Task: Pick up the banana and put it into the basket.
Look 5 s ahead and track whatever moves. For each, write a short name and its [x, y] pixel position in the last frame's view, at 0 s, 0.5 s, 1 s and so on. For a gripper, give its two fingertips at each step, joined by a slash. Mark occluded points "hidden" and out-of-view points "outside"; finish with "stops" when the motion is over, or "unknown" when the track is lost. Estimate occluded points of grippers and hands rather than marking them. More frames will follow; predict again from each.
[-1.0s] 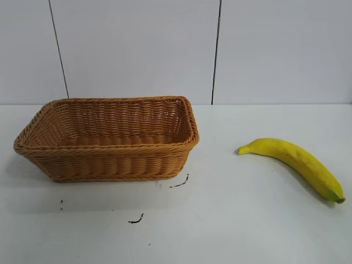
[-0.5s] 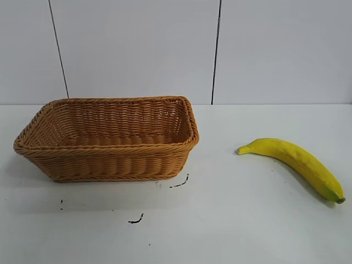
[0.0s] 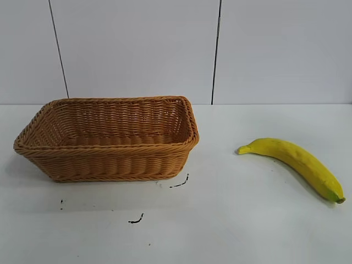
yellow banana: [299, 161] [299, 161] [299, 161] [299, 161] [299, 161] [299, 161] [296, 163] [307, 111] [251, 54] [156, 56] [112, 91]
robot's right gripper: outside outside [321, 92]/[349, 88] [292, 110]/[316, 101] [276, 152]/[301, 145] [276, 163]/[300, 157] [289, 166]/[300, 163] [296, 114]/[308, 111] [242, 52]/[253, 48] [143, 54]/[151, 46] [109, 104]/[115, 95]

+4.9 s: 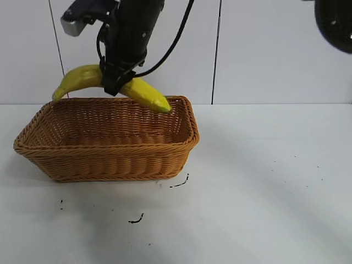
yellow banana: [113, 85] [109, 112] [112, 140] [117, 139] stops
robot's right gripper: [110, 91]/[116, 81] [107, 121]/[113, 112] [101, 123]/[115, 104] [127, 68]/[155, 64] [237, 67]/[263, 65] [282, 70]/[311, 70] [328, 85]/outside outside outside stops

